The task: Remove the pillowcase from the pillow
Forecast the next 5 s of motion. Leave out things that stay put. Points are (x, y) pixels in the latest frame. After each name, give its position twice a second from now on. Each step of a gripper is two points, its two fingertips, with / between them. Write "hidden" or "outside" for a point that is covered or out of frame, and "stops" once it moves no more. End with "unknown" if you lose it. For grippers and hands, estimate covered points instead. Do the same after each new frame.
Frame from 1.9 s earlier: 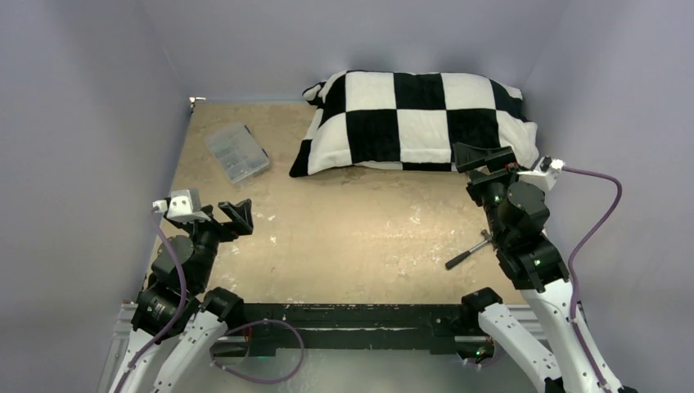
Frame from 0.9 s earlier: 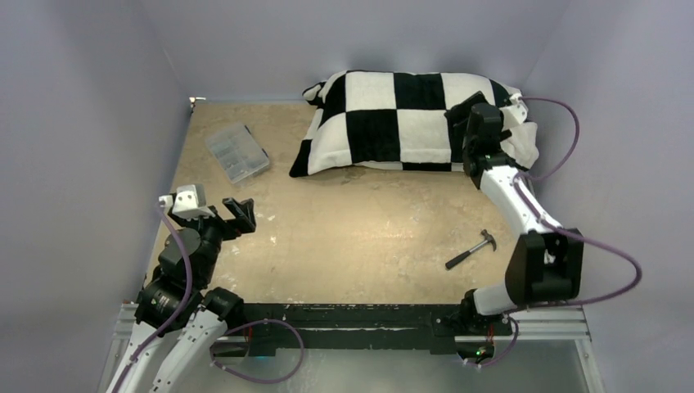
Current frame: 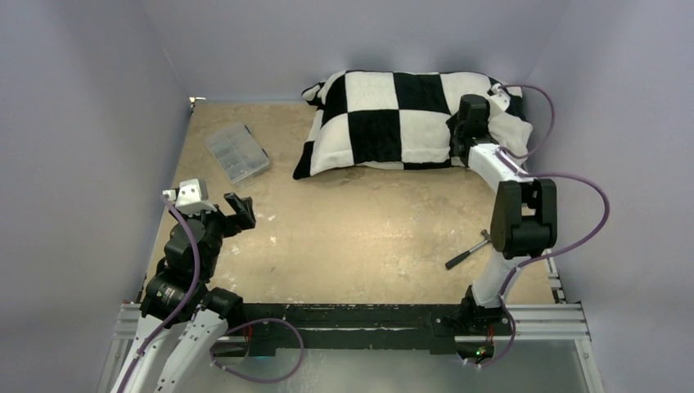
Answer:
black and white checkered pillowcase: (414, 120) (407, 138) (399, 162) (373, 190) (374, 192) (375, 195) (359, 206) (357, 206) (358, 205) (366, 197) (423, 157)
robot's left gripper: (214, 204)/(250, 197) (218, 203)/(254, 197) (256, 198)/(288, 193) (276, 197)/(303, 186) (288, 191)/(313, 179) (296, 192)/(320, 180) (293, 177)/(319, 167) (292, 183)/(319, 173) (293, 200)/(318, 189) (300, 200)/(323, 189) (289, 174)/(315, 166)
robot's right gripper: (457, 117)/(457, 118) (449, 128)/(450, 128) (426, 161)/(426, 161) (350, 194)/(357, 194) (370, 118)/(399, 120) (391, 153)/(418, 158) (343, 163)/(367, 162) (379, 134)/(402, 136) (364, 164)/(382, 163) (373, 150)/(373, 150) (424, 95)/(425, 96)

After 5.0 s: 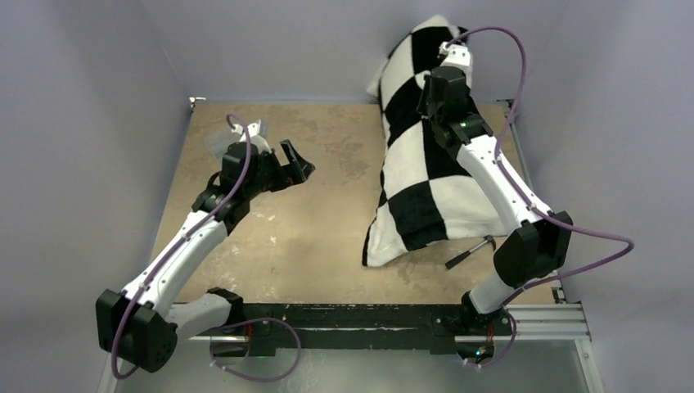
black and white checkered pillowcase: (428, 153) (388, 158) (344, 173) (336, 178) (337, 178) (338, 174) (346, 155) (351, 155) stops
white pillow: hidden hidden hidden (337, 178) (337, 178) (339, 174) (347, 155) (352, 156) stops
robot's left gripper: (287, 174)/(314, 167) (240, 181)/(274, 176) (226, 189)/(261, 183) (249, 186)/(282, 180) (278, 193)/(306, 184) (286, 213)/(307, 198) (280, 199)/(301, 185) (276, 194)/(300, 186) (288, 190)/(315, 189) (315, 188)/(343, 190) (346, 177)/(377, 180)
robot's right gripper: (427, 95)/(428, 95) (367, 122)/(368, 122) (277, 143)/(297, 138) (315, 99)/(350, 99) (381, 142)/(406, 147) (366, 159)/(370, 159) (349, 118)/(350, 118) (361, 109)/(390, 112) (404, 108)/(431, 126) (395, 147)/(419, 166) (403, 154)/(426, 176)

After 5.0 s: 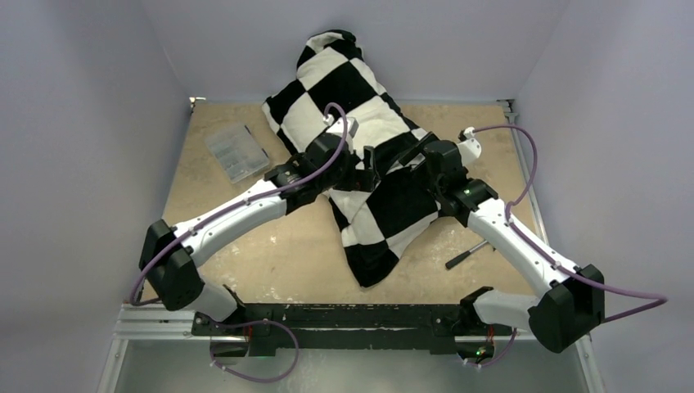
black and white checkered pillowcase: (355, 156) (355, 156) (355, 156) (355, 156) (355, 156) (355, 156) (348, 153) (339, 152) stops
white pillow: (356, 157) (356, 157) (356, 157) (356, 157) (356, 157) (356, 157) (351, 155) (342, 153) stops
robot's left gripper: (347, 175)/(379, 179) (358, 168)/(388, 178) (359, 165)/(386, 174) (358, 161)/(387, 170) (372, 156)/(401, 165) (377, 164)/(398, 170) (355, 157)/(356, 157) (323, 148)/(329, 148) (336, 149)/(354, 149) (351, 162)/(378, 164) (365, 173)/(384, 174)
robot's right gripper: (403, 154)/(426, 176) (408, 159)/(430, 183) (405, 166)/(426, 188) (411, 176)/(426, 193) (416, 187)/(419, 191) (416, 189)/(417, 190) (399, 182)/(400, 183) (378, 178)/(378, 179) (379, 186)/(380, 187) (381, 190)/(381, 191) (383, 193)/(383, 194)

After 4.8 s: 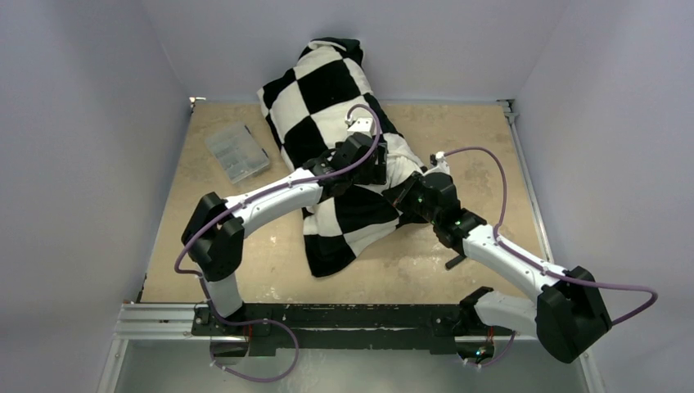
black and white checkered pillowcase: (337, 153) (337, 153) (332, 152) (332, 153) (333, 153) (333, 155) (331, 155) (327, 156) stops
white pillow: (340, 154) (340, 154) (335, 153) (335, 154) (335, 154) (335, 156) (334, 157) (330, 157) stops
robot's left gripper: (359, 171)/(386, 173) (371, 170)/(373, 170) (337, 156)/(339, 156) (343, 163)/(344, 163) (344, 165)/(345, 166) (344, 167)/(345, 167) (337, 168)/(339, 168) (319, 154)/(320, 154) (305, 136)/(321, 133) (357, 158)/(381, 164) (359, 178)/(387, 188)
robot's right gripper: (383, 193)/(383, 193) (384, 194)/(385, 194) (380, 194)/(381, 194) (379, 174)/(386, 179) (379, 154)/(393, 164) (383, 171)/(394, 178) (393, 193)/(394, 193) (388, 197)/(389, 197) (389, 203)/(389, 203) stops

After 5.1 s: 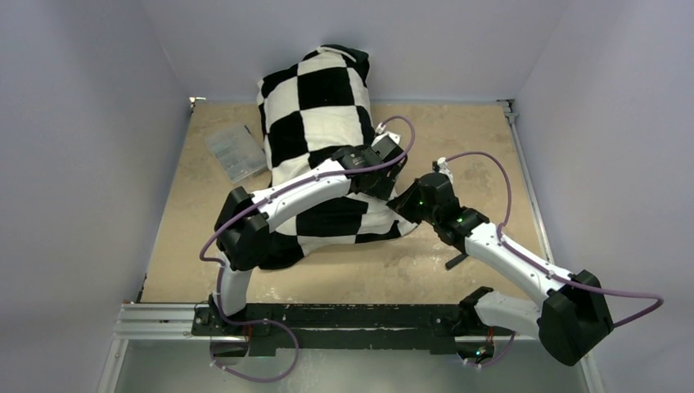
robot's left gripper: (359, 184)/(381, 193) (364, 187)/(366, 187) (358, 165)/(360, 165) (356, 159)/(358, 158) (361, 151)/(363, 151) (337, 125)/(359, 126) (307, 154)/(332, 164) (314, 173)/(335, 189) (331, 181)/(347, 204) (343, 191)/(351, 217) (346, 206)/(348, 213)
robot's right gripper: (389, 204)/(389, 204) (387, 205)/(387, 205) (383, 208)/(383, 208) (372, 207)/(372, 207) (372, 201)/(372, 201) (377, 183)/(399, 193) (367, 150)/(395, 158) (346, 186)/(374, 190) (357, 194)/(358, 194) stops

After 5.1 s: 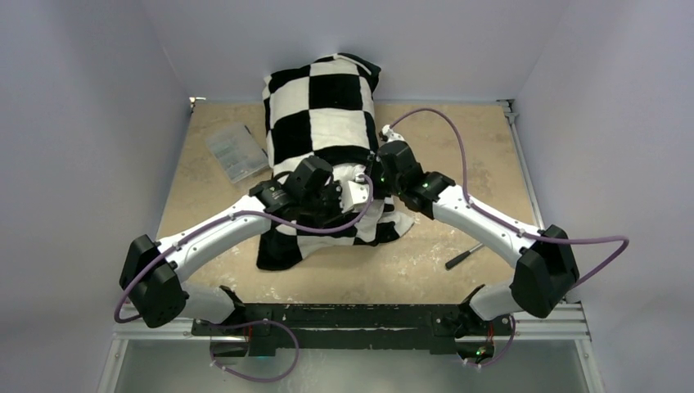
black and white checkered pillowcase: (325, 162) (337, 157) (344, 147) (346, 141) (345, 140) (345, 140) (343, 140) (333, 139) stops
white pillow: (329, 163) (343, 157) (358, 150) (365, 155) (369, 161) (369, 163) (365, 163) (347, 161) (349, 163) (349, 163) (351, 168)
robot's left gripper: (344, 215)/(345, 218) (344, 229)/(344, 230) (348, 224)/(349, 225) (346, 224)/(358, 234) (335, 188)/(357, 197) (305, 160)/(327, 155) (335, 184)/(340, 181) (329, 188)/(334, 187) (292, 166)/(313, 160) (292, 181)/(306, 169) (322, 191)/(322, 190)
robot's right gripper: (356, 186)/(357, 186) (372, 143)/(373, 144) (409, 121)/(410, 121) (422, 135)/(424, 136) (435, 117)/(464, 129) (425, 140)/(453, 151) (393, 154)/(419, 160) (359, 136)/(386, 139) (376, 127)/(406, 133) (372, 141)/(400, 146) (362, 146)/(388, 149)

